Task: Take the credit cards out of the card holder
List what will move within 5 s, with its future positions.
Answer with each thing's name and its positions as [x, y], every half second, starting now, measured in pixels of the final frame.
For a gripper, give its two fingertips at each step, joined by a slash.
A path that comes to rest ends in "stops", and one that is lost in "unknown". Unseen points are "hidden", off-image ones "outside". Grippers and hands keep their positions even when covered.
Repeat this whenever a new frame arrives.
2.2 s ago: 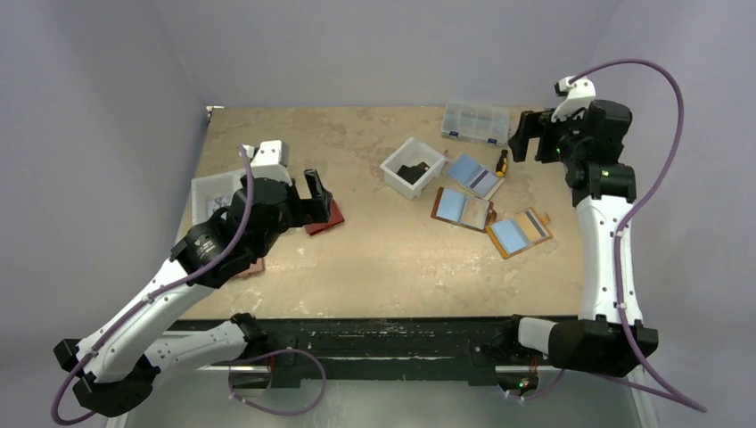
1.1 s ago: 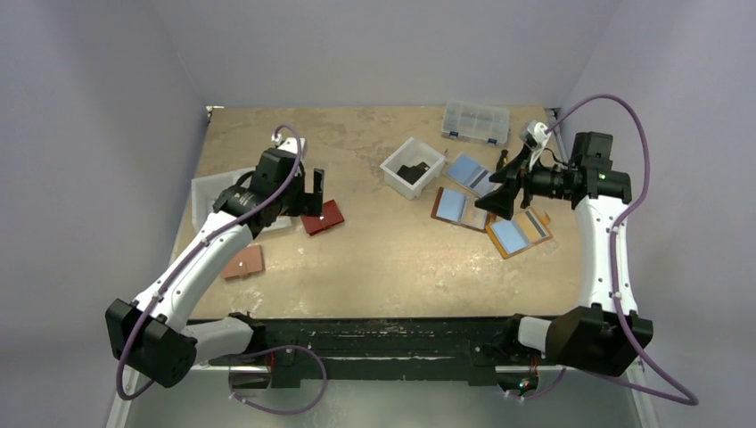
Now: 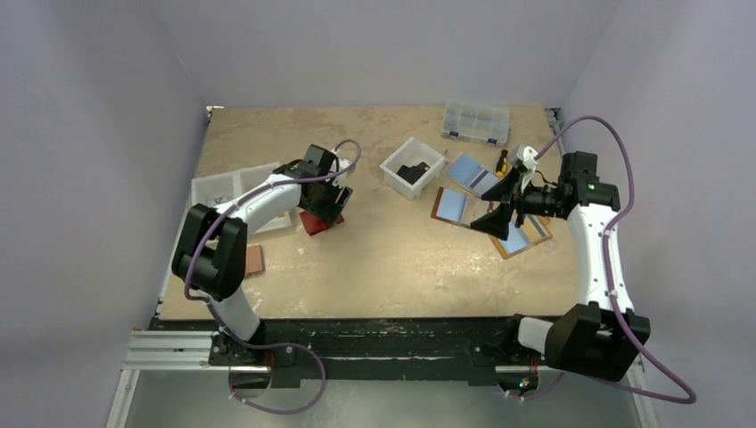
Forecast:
red card holder: [323, 216] [323, 216] [323, 217] [323, 217] [323, 218] [323, 220] [334, 234] [371, 249] [391, 252] [408, 255] [414, 256]
left gripper: [350, 189]/[332, 223] [334, 189]/[327, 220] [331, 192]/[326, 220] [328, 194]/[325, 220] [325, 198]/[323, 220] [323, 210]/[322, 221] [333, 225]/[331, 234] [370, 239]/[368, 246] [391, 243]/[387, 250] [410, 246]/[405, 253] [417, 244]/[412, 254]
right gripper: [482, 197]/[471, 226] [482, 200]/[470, 228] [482, 200]/[470, 228] [481, 200]/[469, 228] [481, 200]/[469, 228] [479, 201]/[469, 230] [474, 205]/[465, 234] [450, 221]/[449, 254] [442, 227]/[440, 260] [435, 233]/[432, 266] [435, 234]/[432, 269]

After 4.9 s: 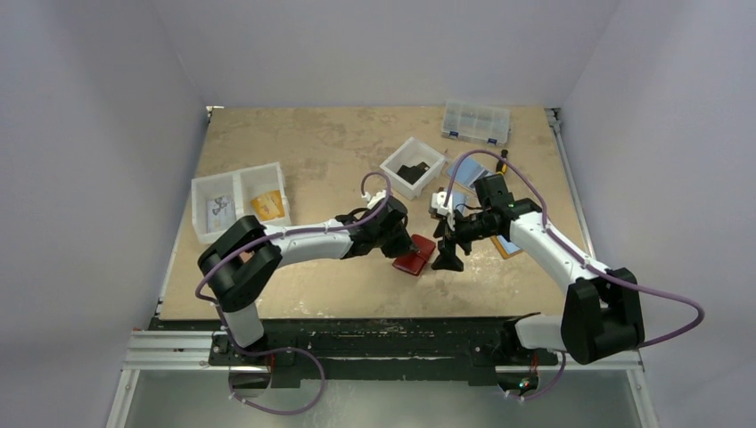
left gripper: [416, 245]/[411, 253] [423, 241]/[416, 258] [414, 224]/[416, 253] [396, 216]/[408, 251] [381, 222]/[397, 257] [378, 232]/[394, 265] [378, 230]/[395, 263] [379, 230]/[399, 263] [385, 242]/[402, 266] [397, 255]/[401, 262] [386, 247]/[392, 258]
right gripper: [435, 234]/[432, 268] [436, 235]/[433, 271] [436, 238]/[435, 272] [434, 242]/[434, 272] [423, 249]/[428, 269] [411, 250]/[423, 265] [412, 250]/[421, 261] [415, 251]/[421, 260] [417, 253]/[421, 262] [420, 254]/[422, 262] [426, 254]/[428, 263]

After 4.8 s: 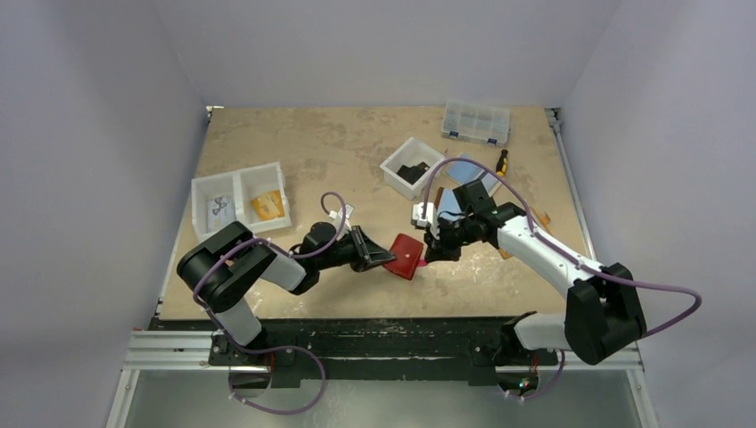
red card holder: [403, 257] [409, 257] [412, 258] [412, 258] [412, 258] [414, 257] [415, 257] [413, 254] hidden hidden [391, 246]
left gripper: [391, 253]/[393, 259] [375, 234]/[388, 256] [364, 213]/[384, 243] [367, 206]/[386, 235] [409, 231]/[411, 261] [442, 246]/[437, 273] [454, 251]/[450, 273] [455, 253]/[450, 272] [441, 251]/[437, 266] [407, 248]/[404, 260] [366, 246]/[365, 256]
right gripper: [425, 254]/[426, 262] [426, 253]/[431, 265] [428, 243]/[436, 263] [437, 233]/[446, 256] [449, 235]/[468, 252] [458, 235]/[479, 249] [461, 235]/[481, 249] [461, 235]/[481, 249] [459, 239]/[481, 252] [446, 241]/[462, 255] [425, 241]/[429, 256]

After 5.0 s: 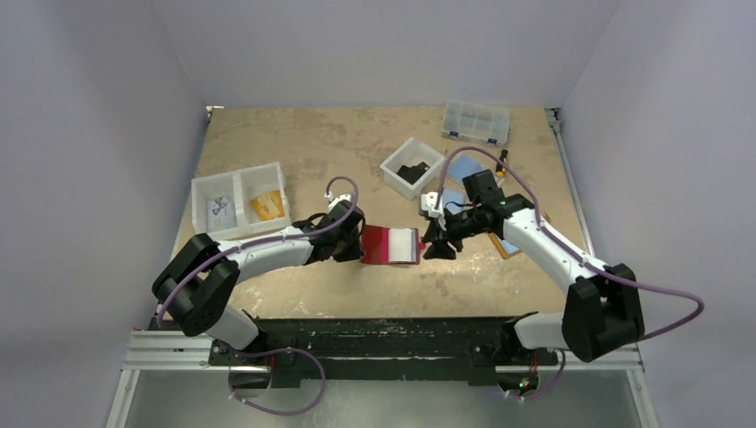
red card holder: [391, 246] [387, 249] [390, 248] [390, 248] [390, 248] hidden hidden [382, 252] [359, 256] [359, 258] [355, 262]
left gripper: [363, 246]/[361, 255] [360, 252]/[359, 261] [370, 209]/[379, 244] [398, 215]/[404, 250] [408, 229]/[409, 256] [416, 238]/[413, 259] [416, 241]/[412, 258] [398, 248]/[396, 259] [374, 250]/[371, 259] [366, 253]/[364, 260] [361, 258]/[358, 264]
right gripper: [423, 241]/[426, 257] [414, 233]/[419, 241] [413, 239]/[418, 247] [412, 239]/[417, 246] [414, 236]/[419, 243] [415, 235]/[419, 241] [415, 235]/[419, 241] [414, 235]/[418, 241] [413, 235]/[417, 240] [400, 238]/[414, 238] [386, 243]/[402, 241]

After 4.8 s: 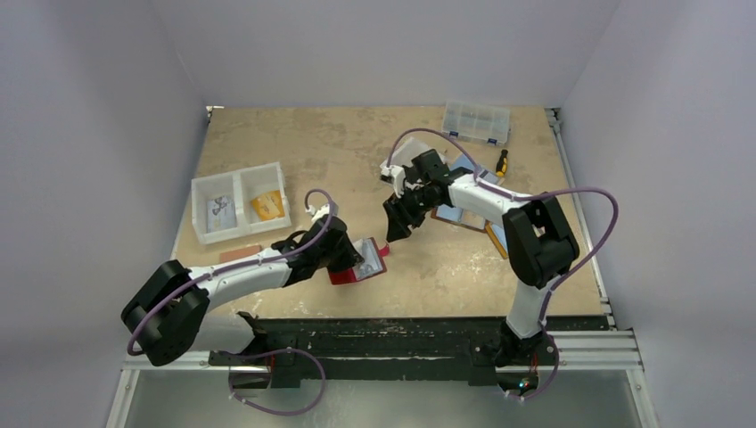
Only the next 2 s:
left gripper: [361, 257]/[359, 262] [359, 260]/[357, 266] [351, 261]/[349, 268] [348, 258]/[343, 270] [346, 258]/[338, 272]
right gripper: [387, 239]/[406, 236] [382, 252]/[391, 250] [389, 250]/[396, 248] [396, 247]/[403, 248] [400, 246]/[408, 248]

